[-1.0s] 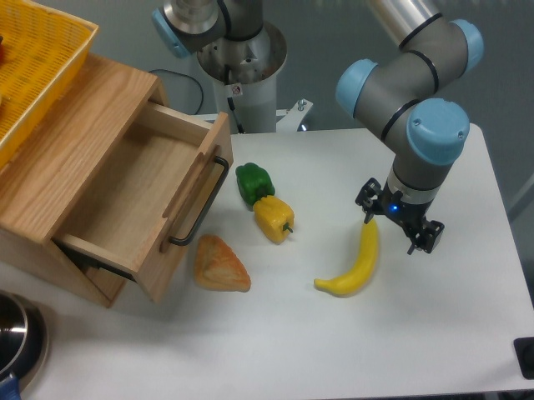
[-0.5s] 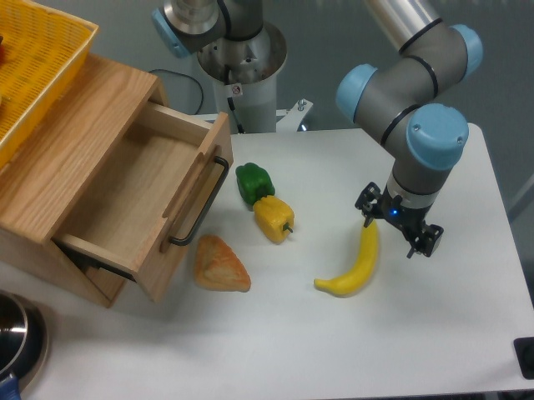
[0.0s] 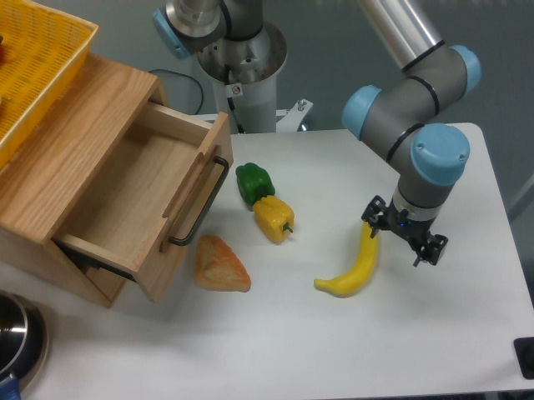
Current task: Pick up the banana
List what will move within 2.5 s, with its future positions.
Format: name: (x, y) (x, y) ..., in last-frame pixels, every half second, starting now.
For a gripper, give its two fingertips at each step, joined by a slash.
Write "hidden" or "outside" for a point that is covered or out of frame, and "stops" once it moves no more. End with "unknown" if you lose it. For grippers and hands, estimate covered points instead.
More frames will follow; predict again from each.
gripper: (414, 262)/(374, 236) (414, 262)/(375, 238) (399, 261)/(362, 237) (388, 262)/(354, 241) (375, 256)/(367, 251) (378, 254)/(378, 253)

